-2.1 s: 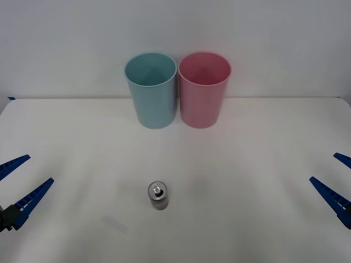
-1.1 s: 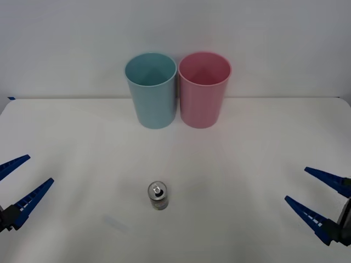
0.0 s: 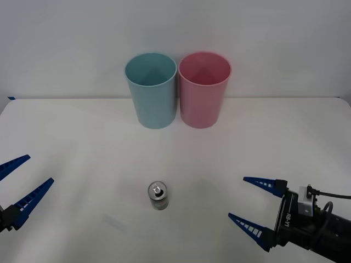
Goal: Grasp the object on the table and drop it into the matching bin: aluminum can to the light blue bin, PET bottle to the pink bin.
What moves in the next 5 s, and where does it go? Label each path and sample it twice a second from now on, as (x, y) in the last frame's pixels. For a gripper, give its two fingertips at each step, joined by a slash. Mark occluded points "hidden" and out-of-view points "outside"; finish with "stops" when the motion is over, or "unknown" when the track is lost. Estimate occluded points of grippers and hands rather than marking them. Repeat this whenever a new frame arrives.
aluminum can: (158, 195) (158, 195) (158, 195) (158, 195) (158, 195) (158, 195) (161, 191) (167, 185) (179, 173) (191, 153) (200, 122)
robot's right gripper: (232, 214)/(245, 181) (208, 210)/(224, 178) (185, 209)/(199, 178) (168, 212)/(183, 181) (152, 207)/(168, 177) (147, 205)/(163, 175) (153, 193)/(157, 185) (158, 184)/(159, 182) (172, 173)/(173, 171) (181, 149)/(183, 148) (189, 116)/(191, 114)

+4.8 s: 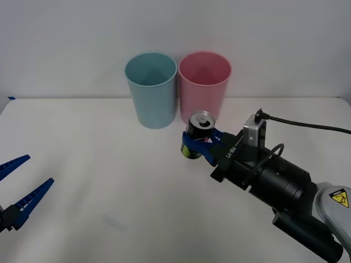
aluminum can: (198, 135) (199, 103) (195, 75) (184, 53) (160, 48) (151, 42) (148, 39) hidden hidden hidden hidden
robot's right gripper: (187, 129)/(189, 127) (192, 92)/(194, 90) (192, 61)/(194, 60) (174, 46)/(175, 45) (150, 44)/(152, 43) (140, 37)/(142, 37) (142, 36)/(145, 35) (129, 38)/(155, 30) (133, 47)/(163, 36) (156, 71)/(185, 53) (190, 109)/(216, 85)

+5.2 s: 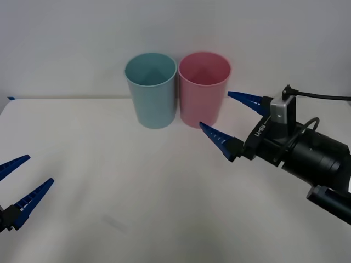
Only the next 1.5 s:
robot's right gripper: (205, 125)/(230, 97) (242, 156)/(265, 125) (273, 183)/(295, 153) (285, 192)/(308, 165)

